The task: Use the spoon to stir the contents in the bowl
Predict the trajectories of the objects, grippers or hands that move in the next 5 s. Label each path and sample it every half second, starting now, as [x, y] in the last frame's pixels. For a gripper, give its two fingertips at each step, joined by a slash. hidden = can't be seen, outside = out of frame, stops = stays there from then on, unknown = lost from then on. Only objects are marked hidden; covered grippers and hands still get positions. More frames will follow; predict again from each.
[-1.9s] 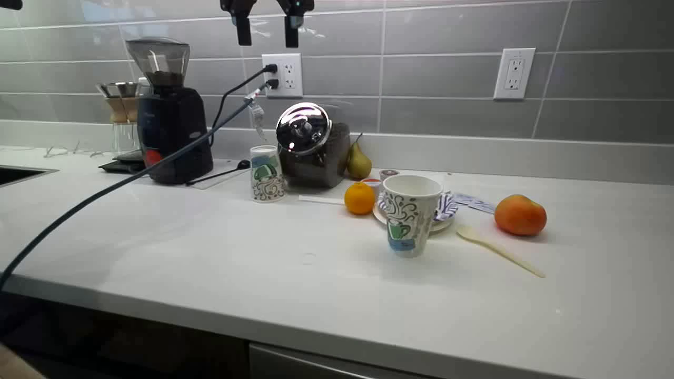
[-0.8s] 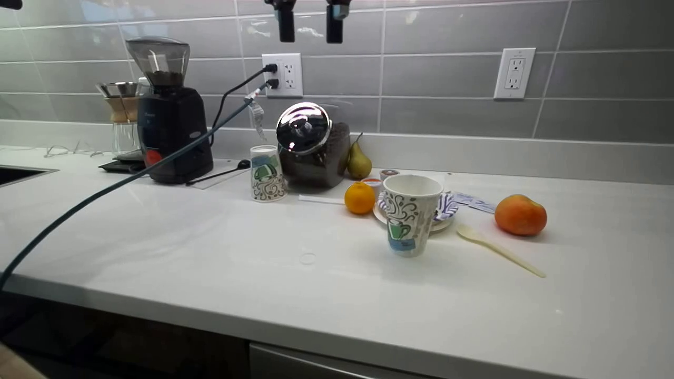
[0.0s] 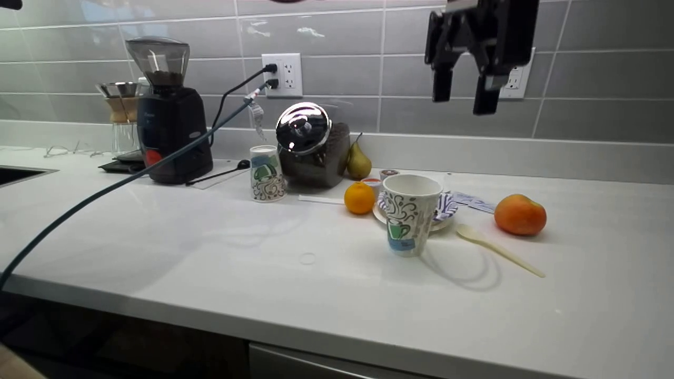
cream plastic spoon: [498, 249] [498, 249] [498, 249] [498, 249] [498, 249] [498, 249] [498, 249] [498, 249] [496, 249] [508, 228] [522, 203]
gripper: [484, 115]/[444, 105] [482, 142]/[453, 129] [478, 172]/[474, 154] [491, 210]/[504, 187] [496, 224]/[513, 201] [485, 226]/[506, 203] [482, 246]/[507, 224] [478, 250]/[505, 230] [477, 253]/[501, 235] [481, 251]/[493, 243] [491, 239]/[495, 236]

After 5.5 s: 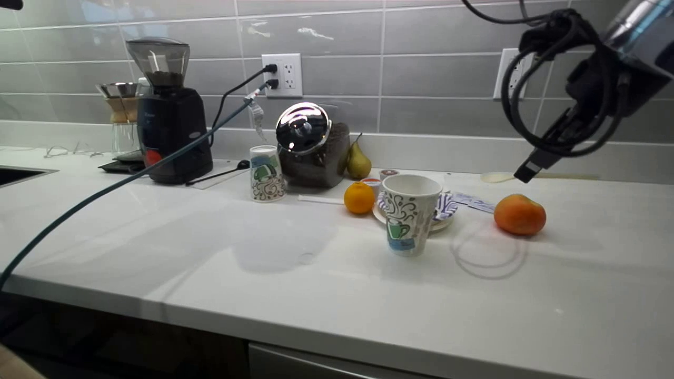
cream plastic spoon: [537, 177] [515, 167] [498, 160] [474, 156] [460, 162] [458, 176] [454, 186] [447, 185] [444, 185] [429, 181] [418, 183]
gripper: [521, 181]/[524, 178] [492, 167]/[493, 163] [487, 168]/[488, 164] [465, 161]/[464, 158] [456, 165]/[455, 162] [450, 181]/[450, 178] [451, 192]/[451, 189] [444, 190]/[445, 188] [444, 189]/[444, 186] [428, 185]/[427, 182] [408, 185]/[407, 182]

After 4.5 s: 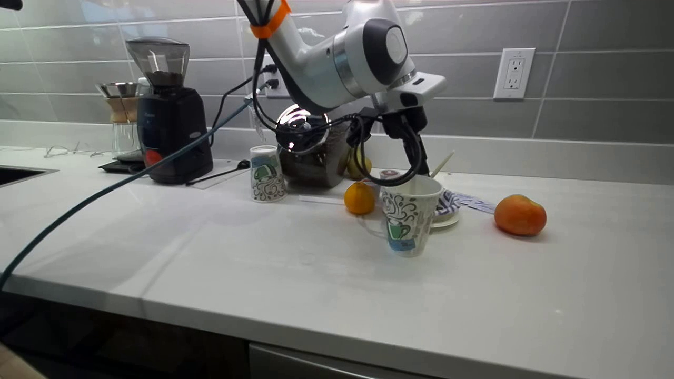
cream plastic spoon: [428, 181] [417, 183] [436, 181] [445, 178] [433, 178] [422, 178] [423, 181] [444, 183] [439, 179] [425, 176] [427, 181]
gripper: [427, 185]/[426, 182] [408, 185]/[406, 182] [436, 190]/[435, 187] [446, 182]/[445, 179] [435, 180]/[433, 177] [424, 180]/[422, 177] [420, 186]/[419, 183] [450, 187]/[449, 184] [443, 182]/[442, 179] [426, 179]/[424, 176] [424, 186]/[423, 183]

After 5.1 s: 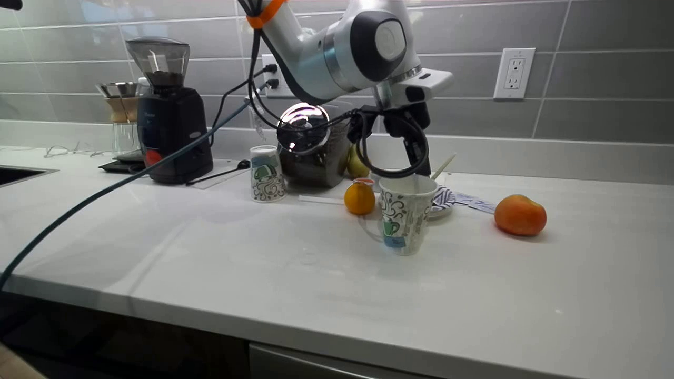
cream plastic spoon: [428, 182] [448, 178] [444, 174] [428, 176] [424, 178] [437, 179] [438, 176] [440, 173] [432, 162] [403, 144] [343, 152]
gripper: [426, 188]/[425, 185] [452, 182]/[451, 179] [446, 178]/[444, 174] [428, 178]/[426, 175] [420, 181]/[418, 178] [440, 185]/[439, 181] [444, 177]/[442, 174] [424, 181]/[422, 177] [449, 165]/[448, 162] [397, 146]/[396, 144] [339, 157]/[338, 155]

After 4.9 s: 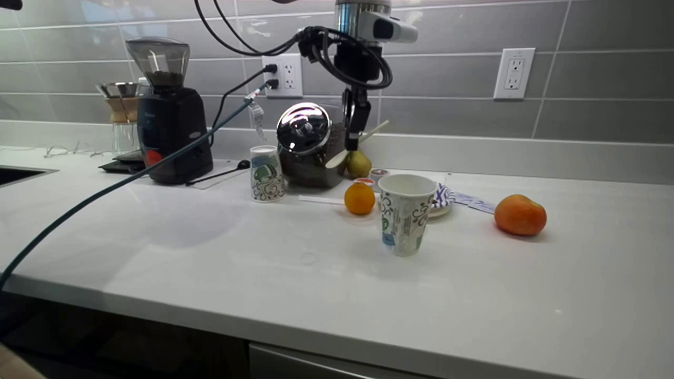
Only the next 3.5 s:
cream plastic spoon: [356, 144] [308, 174] [307, 197] [320, 211] [326, 217] [332, 224] stops
gripper: [353, 150]/[351, 148] [303, 177]/[303, 175] [303, 203]/[303, 201] [314, 214]/[314, 212] [326, 222]/[326, 219] [337, 207]/[333, 196] [364, 171]/[346, 161] [365, 99]/[333, 102]

